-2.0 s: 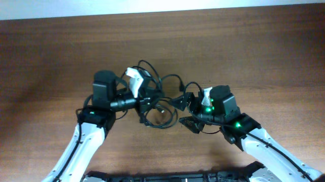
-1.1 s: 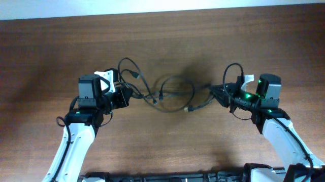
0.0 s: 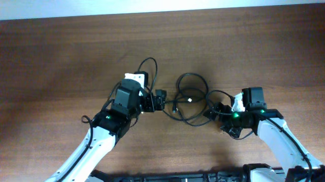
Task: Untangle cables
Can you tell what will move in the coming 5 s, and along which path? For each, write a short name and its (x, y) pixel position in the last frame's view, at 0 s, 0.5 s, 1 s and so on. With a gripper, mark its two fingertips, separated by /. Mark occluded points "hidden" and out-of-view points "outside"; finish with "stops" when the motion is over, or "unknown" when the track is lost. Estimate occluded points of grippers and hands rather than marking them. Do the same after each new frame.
black cable with small plugs: (180, 100) (180, 100) (180, 100) (181, 100) (181, 100) (172, 104) (168, 110) (169, 113) (136, 80) (72, 37) (51, 33)
thick black cable with large plug: (160, 91) (159, 91) (158, 90) (160, 89) (166, 83) (164, 83) (165, 86) (177, 87) (197, 86) (193, 94) (191, 95)
thin black cable: (184, 100) (184, 100) (184, 100) (185, 100) (185, 99) (175, 96) (171, 96) (182, 94) (209, 95) (220, 105) (216, 107)
robot's left gripper: (143, 93)/(166, 93) (145, 102)/(160, 91) (162, 107)/(168, 100) (158, 99)/(164, 93) (168, 83)/(168, 83) (164, 86)/(164, 86) (165, 98)/(165, 98) (169, 101)/(169, 101) (121, 70)/(121, 70) outside (7, 40)/(7, 40)
robot's right gripper: (204, 114)/(220, 127) (205, 115)/(221, 128) (205, 115)/(221, 128) (205, 115)/(221, 128) (202, 112)/(216, 123) (189, 110)/(190, 103) (167, 94)/(178, 83) (168, 86)/(179, 80) (224, 83)/(224, 83) (226, 108)/(226, 108) (225, 109)/(226, 110)

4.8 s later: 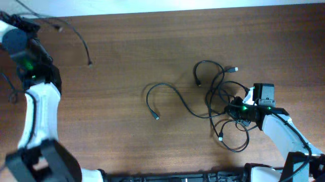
black cable with small plugs: (53, 28) (48, 41) (44, 53) (41, 61) stops
thick black cable with large plug: (195, 95) (185, 95) (175, 95) (170, 95) (171, 94) (170, 83) (150, 80) (128, 79) (117, 76) (114, 53) (113, 45)
thin black cable: (221, 106) (208, 108) (195, 110) (187, 111) (188, 111) (186, 102) (186, 98) stops
robot's left gripper: (2, 13)/(2, 13) (33, 73)/(45, 53) (104, 64)/(122, 53) (160, 80)/(175, 79) (184, 98)/(193, 92) (184, 63)/(184, 63) (164, 72)/(164, 72) (126, 63)/(126, 63) (90, 46)/(90, 46) outside (108, 39)/(108, 39)
robot's right gripper: (226, 109)/(226, 109) (225, 109)/(226, 110) (181, 98)/(183, 98) (219, 96)/(229, 110) (217, 101)/(228, 114) (217, 101)/(228, 114) (217, 101)/(228, 114) (214, 104)/(223, 118) (184, 117)/(195, 117) (185, 117)/(197, 117) (187, 115)/(201, 115)

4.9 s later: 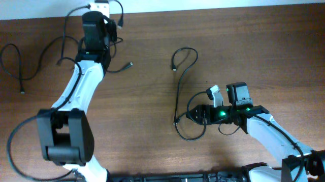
thick black cable with large plug: (112, 44) (119, 47) (130, 55) (141, 63) (145, 67) (128, 56) (107, 29) (115, 33) (133, 40) (125, 44) (124, 47)
robot's left gripper: (102, 20)/(102, 20) (94, 30)/(119, 31) (103, 52)/(110, 51) (133, 57)/(154, 53) (139, 66)/(142, 63) (106, 15)/(106, 15) outside (97, 14)/(97, 14) (147, 25)/(147, 25) (106, 15)/(106, 15) (111, 54)/(111, 54)
robot's right gripper: (187, 115)/(201, 115) (187, 115)/(201, 115) (187, 115)/(201, 115) (187, 116)/(201, 116) (187, 116)/(201, 116) (187, 116)/(201, 117) (188, 116)/(204, 116) (189, 115)/(204, 115) (189, 117)/(205, 118) (190, 118)/(207, 119) (191, 118)/(207, 119)

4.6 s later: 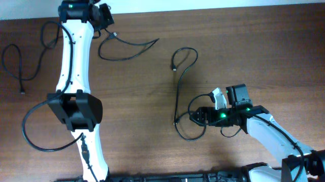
black cable with small plugs: (41, 61) (41, 61) (41, 61) (41, 61) (38, 63) (19, 53) (36, 45) (32, 52) (29, 58) stops
thick black cable with large plug: (122, 44) (125, 47) (125, 50) (119, 50) (119, 50) (119, 50) (119, 50) (119, 50) (117, 50) (106, 50) (95, 51)
robot's left gripper: (104, 22)/(104, 22) (109, 56)/(109, 56) (88, 47)/(111, 47) (72, 59)/(89, 55) (76, 66)/(76, 66) (38, 23)/(38, 23) (42, 32)/(42, 32) (21, 63)/(22, 55) (91, 38)/(111, 34) (104, 49)/(121, 61) (88, 64)/(88, 64)
robot's right gripper: (191, 118)/(207, 119) (190, 118)/(207, 119) (190, 118)/(207, 119) (190, 117)/(207, 118) (190, 117)/(207, 118) (190, 116)/(207, 118) (191, 115)/(207, 118) (190, 112)/(207, 115) (190, 112)/(207, 116) (193, 111)/(210, 115) (193, 111)/(211, 115)

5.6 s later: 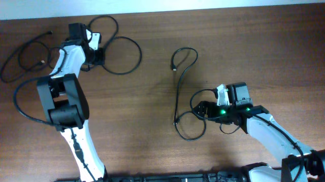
thin black cable: (186, 97) (186, 97) (186, 97) (182, 97) (150, 83) (38, 123) (51, 108) stops
robot's left gripper: (98, 59)/(103, 59) (127, 43)/(145, 47) (168, 78)/(191, 85) (179, 90)/(187, 91) (134, 70)/(134, 70) outside (40, 129)/(36, 105) (72, 76)/(90, 61) (76, 84)/(102, 72) (70, 108)/(98, 96) (62, 122)/(91, 110)
robot's right gripper: (193, 111)/(210, 115) (233, 95)/(258, 93) (244, 100)/(274, 98) (241, 82)/(268, 82) (236, 94)/(260, 96) (234, 98)/(258, 102) (232, 98)/(256, 102) stops

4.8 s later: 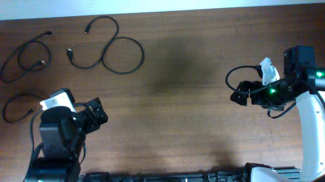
robot's left gripper: (70, 113)/(98, 100) (49, 148)/(80, 139) (63, 167)/(92, 156) (61, 162)/(89, 151) (61, 115)/(91, 106) (72, 111)/(100, 104) (77, 110)/(105, 106) (85, 107)/(114, 109) (88, 108)/(115, 110) (86, 107)/(114, 109) (83, 108)/(111, 108)

